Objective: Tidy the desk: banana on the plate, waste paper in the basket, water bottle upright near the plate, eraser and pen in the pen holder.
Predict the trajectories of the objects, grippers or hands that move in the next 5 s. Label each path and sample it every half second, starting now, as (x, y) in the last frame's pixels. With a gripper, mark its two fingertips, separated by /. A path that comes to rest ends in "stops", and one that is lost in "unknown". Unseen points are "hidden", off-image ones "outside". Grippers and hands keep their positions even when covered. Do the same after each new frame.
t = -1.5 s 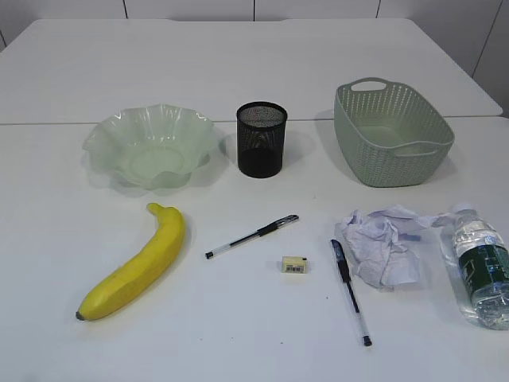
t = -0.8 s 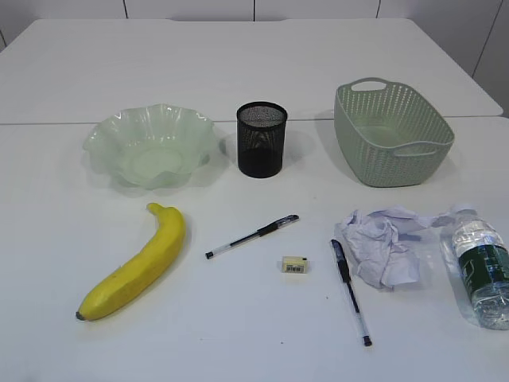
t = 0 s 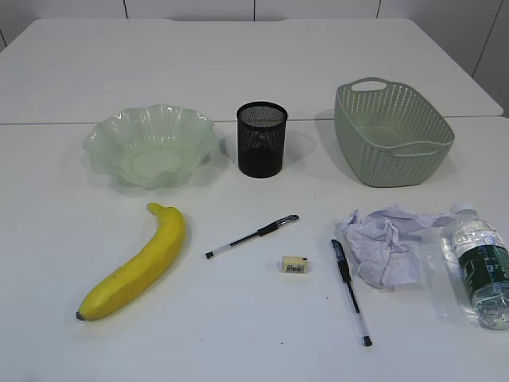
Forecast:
robot's left gripper: outside outside outside outside outside outside/(22, 215) (69, 237)/(103, 255) (102, 243)/(135, 259) (124, 243)/(155, 258) (132, 256)/(160, 270) (135, 264)/(151, 272)

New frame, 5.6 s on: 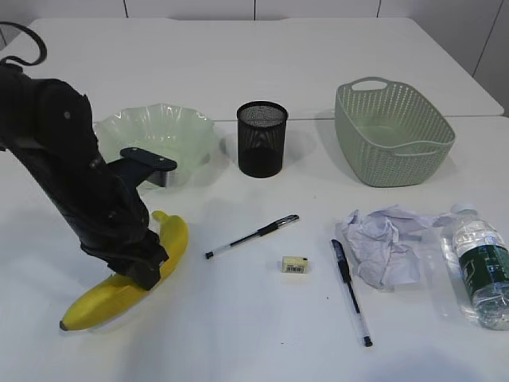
yellow banana: (132, 278) (155, 199) (164, 133) (135, 113) (155, 113) (157, 114) (155, 123) (155, 135) (158, 143) (161, 149) (162, 150)
robot's left gripper: (135, 273)/(150, 282) (176, 197)/(190, 207) (165, 128)/(180, 139) (135, 110)/(151, 119) (157, 109)/(172, 117) (151, 111)/(165, 118) (159, 123)/(172, 129) (152, 130)/(167, 137) (150, 116)/(169, 125) (141, 132)/(161, 141) (123, 127)/(144, 136)

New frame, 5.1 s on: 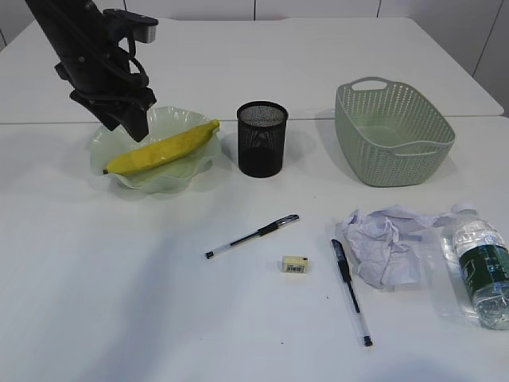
robot's left gripper: (120, 127)/(142, 135) (110, 129)/(133, 136) (92, 107)/(118, 114) (42, 122)/(72, 130) outside/(10, 163) outside outside outside outside outside outside
robot's right gripper: outside outside outside outside outside outside outside (464, 237)/(501, 215) (430, 245)/(465, 227) (407, 268)/(441, 253) (398, 261)/(432, 246)

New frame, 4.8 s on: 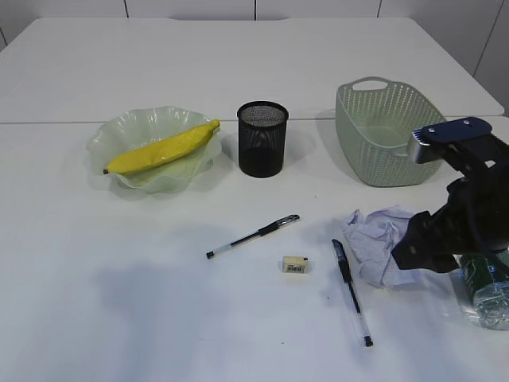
crumpled white paper: (387, 244) (387, 244) (387, 244) (387, 244) (386, 241) (385, 238) (391, 212) (404, 169) (415, 127) (422, 95) (418, 85)
robot's right gripper: (401, 261)/(434, 246) (395, 265)/(428, 251) (397, 259)/(421, 249) (396, 271)/(417, 262) (403, 269)/(407, 267) (406, 267)/(406, 267) (418, 240)/(418, 240) (439, 199)/(439, 199) (445, 145)/(445, 145) (462, 129)/(462, 129) (454, 109)/(454, 109)

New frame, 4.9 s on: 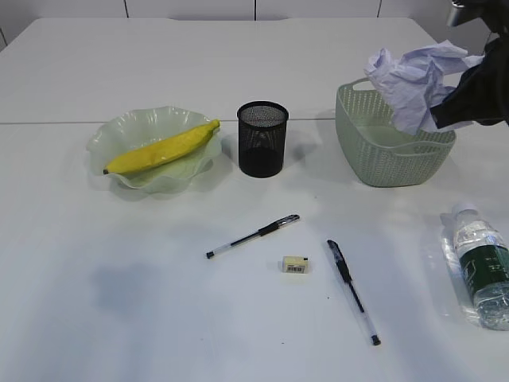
crumpled white paper: (418, 84) (419, 87) (396, 79) (396, 81) (396, 89) (401, 133) stops
robot's right gripper: (455, 109)/(455, 109) (450, 104)/(450, 104) (421, 94)/(421, 94) (419, 98)/(419, 98) (417, 97)/(417, 97) (409, 108)/(431, 101) (426, 103)/(452, 95) (442, 104)/(473, 96) (464, 112)/(500, 104) (484, 159)/outside (490, 182)/outside

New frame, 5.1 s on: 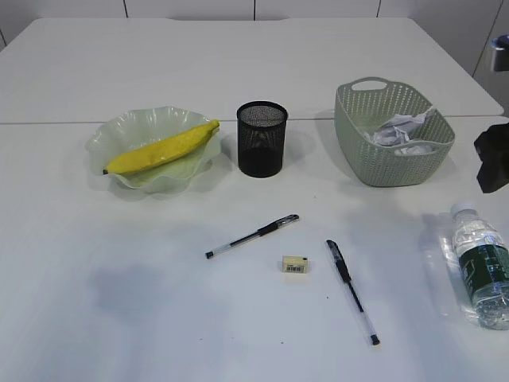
robot's right gripper: (490, 184)/outside (467, 206)/outside (474, 200)/outside (500, 213)/outside (489, 209)/outside (479, 213)/outside (459, 217)/(504, 217) (455, 234)/(499, 234) (454, 232)/(497, 231) (453, 231)/(496, 231) (450, 240)/(493, 240)

